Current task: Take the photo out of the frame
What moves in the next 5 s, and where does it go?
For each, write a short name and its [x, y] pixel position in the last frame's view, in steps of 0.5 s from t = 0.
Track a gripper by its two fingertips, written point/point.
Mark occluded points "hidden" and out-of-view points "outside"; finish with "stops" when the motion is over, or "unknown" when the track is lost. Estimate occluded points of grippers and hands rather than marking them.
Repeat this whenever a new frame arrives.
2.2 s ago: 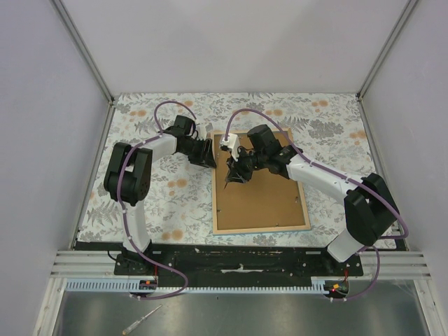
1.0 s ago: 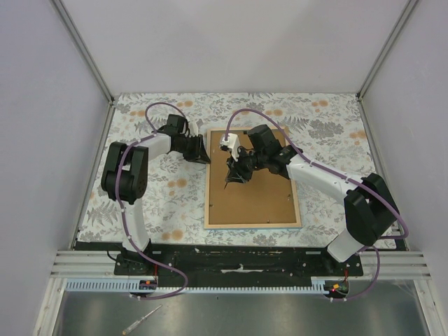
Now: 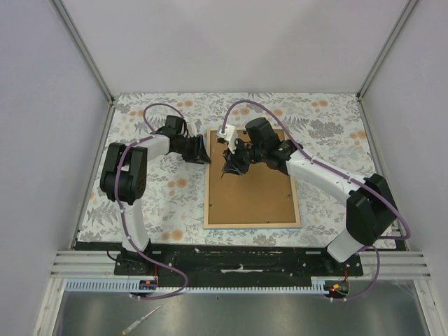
red-handled screwdriver: [229, 163] [229, 167] [229, 167] [228, 171] [227, 174] [224, 178] [221, 182] [218, 183] stops
robot's right gripper: [223, 170]/[224, 165] [224, 172]/[225, 167] [222, 173]/[223, 168] [221, 178]/[222, 174] [220, 181]/[221, 177] [217, 193]/[218, 189] [215, 196]/[216, 191] [212, 191]/[213, 187] [211, 190]/[212, 185] [211, 194]/[212, 190] [211, 195]/[212, 190]

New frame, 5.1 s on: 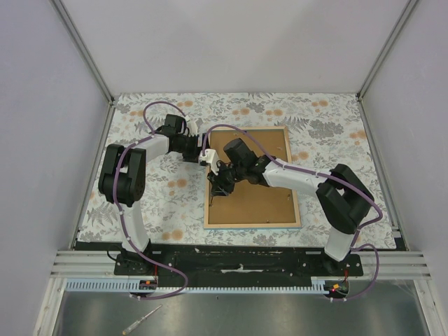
red-handled screwdriver: [217, 186] [216, 186] [216, 184] [216, 184] [216, 185] [216, 186] [217, 185] [219, 181] [221, 178] [223, 178] [225, 179]
robot's right gripper: [210, 195]/[212, 190] [209, 194]/[211, 189] [209, 191]/[211, 186] [209, 195]/[210, 190] [209, 196]/[210, 191] [210, 198]/[211, 194] [209, 191]/[211, 186] [211, 186]/[213, 182] [216, 185]/[217, 180] [218, 187]/[219, 182] [219, 188]/[220, 183]

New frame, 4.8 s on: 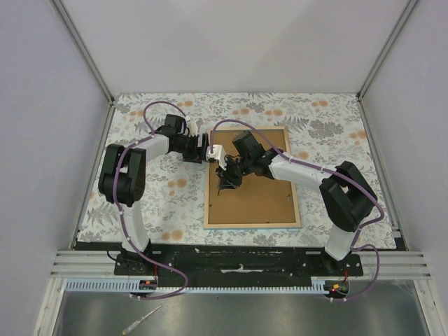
robot's left gripper: [202, 162]/[215, 162] [202, 162]/[215, 162] [202, 162]/[215, 162] [202, 162]/[215, 162] [202, 162]/[215, 162] [202, 162]/[215, 162] [203, 159]/[216, 161] [215, 165]/[228, 171] [213, 167]/[226, 174] [221, 172]/[221, 172] [228, 170]/[228, 170]
robot's right gripper: [219, 187]/[219, 183] [220, 188]/[220, 184] [220, 189]/[220, 184] [224, 195]/[224, 189] [222, 193]/[223, 188] [222, 191]/[223, 186] [222, 188]/[223, 183] [246, 157]/[250, 152] [251, 149]/[255, 145] [249, 149]/[253, 146] [245, 162]/[249, 161]

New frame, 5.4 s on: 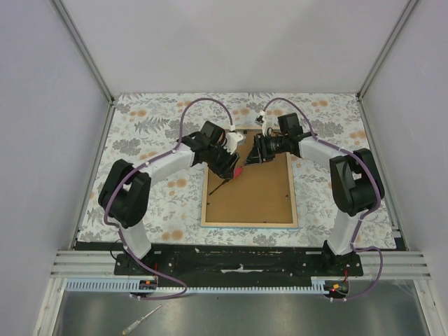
red-handled screwdriver: [227, 181] [229, 178] [228, 176] [232, 173] [235, 171] [236, 171] [237, 171] [243, 165] [249, 158] stops
robot's left gripper: [225, 170]/[233, 177] [222, 179]/[229, 186] [227, 179]/[227, 179] [232, 174]/[232, 174] [235, 173]/[235, 173] [237, 171]/[237, 171] [235, 168]/[239, 174] [232, 167]/[239, 176] [236, 172]/[236, 172] stops
robot's right gripper: [244, 163]/[249, 162] [249, 160]/[253, 159] [248, 160]/[252, 159] [246, 162]/[251, 161] [244, 162]/[247, 162] [237, 166]/[239, 167] [238, 166]/[239, 166] [244, 156]/[245, 157] [244, 157]/[245, 158] [242, 160]/[243, 161] [240, 161]/[242, 162]

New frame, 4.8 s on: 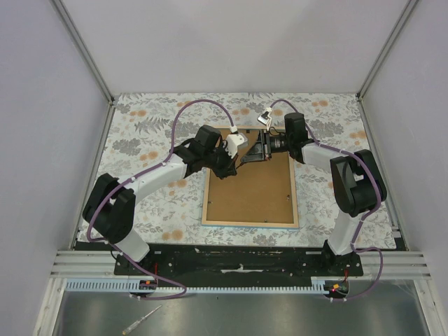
red-handled screwdriver: [247, 160] [246, 161] [249, 157] [251, 161] [232, 179] [223, 184] [219, 184] [218, 181] [219, 181] [220, 183] [219, 185]
robot's left gripper: [236, 173]/[236, 173] [235, 174]/[235, 174] [229, 164]/[240, 179] [198, 149]/[214, 157] [199, 159]/[215, 164] [201, 161]/[211, 164] [203, 162]/[209, 164] stops
robot's right gripper: [241, 160]/[242, 161] [240, 162]/[241, 162] [241, 162]/[242, 162] [249, 154]/[251, 151] [226, 185]/[227, 181] [218, 185]/[220, 182] [213, 186]/[215, 182] [212, 184]/[214, 181] [213, 185]/[215, 181] [215, 186]/[217, 183] [214, 188]/[215, 184]

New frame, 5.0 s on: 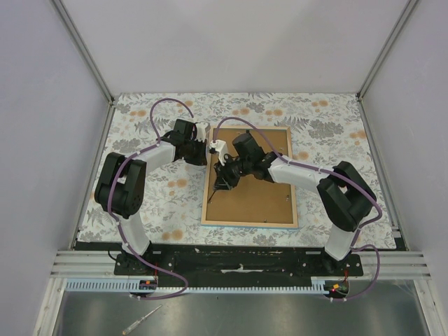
red-handled screwdriver: [219, 186] [220, 189] [219, 183] [219, 184] [218, 188] [218, 192] [217, 192] [216, 192] [216, 194] [220, 202] [224, 205]
robot's right gripper: [213, 188]/[215, 185] [214, 192]/[215, 189] [213, 187]/[215, 183] [212, 190]/[214, 185] [213, 195]/[214, 191] [213, 197]/[213, 193] [213, 197]/[213, 193] [212, 198]/[212, 193] [210, 202]/[210, 197] [215, 211]/[214, 206] [222, 207]/[221, 202]

